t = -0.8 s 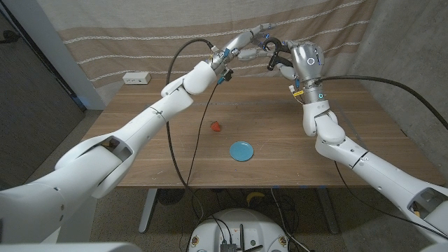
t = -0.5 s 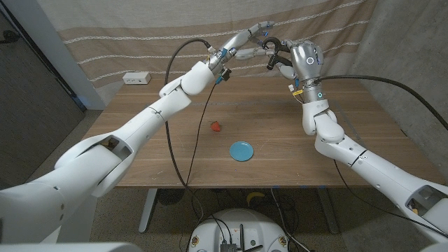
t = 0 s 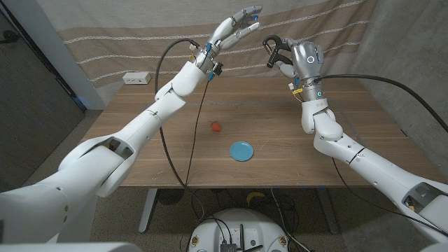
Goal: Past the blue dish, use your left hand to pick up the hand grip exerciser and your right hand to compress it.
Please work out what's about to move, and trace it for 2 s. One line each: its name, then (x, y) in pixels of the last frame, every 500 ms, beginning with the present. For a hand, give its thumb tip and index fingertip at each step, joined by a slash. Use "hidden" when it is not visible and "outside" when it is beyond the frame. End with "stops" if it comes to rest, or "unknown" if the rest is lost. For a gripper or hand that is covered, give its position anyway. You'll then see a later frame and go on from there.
left robot hand: (259, 24)/(262, 8) (243, 12)/(247, 1) (233, 13)/(236, 3) (222, 13)/(225, 5) (212, 14)/(214, 6)

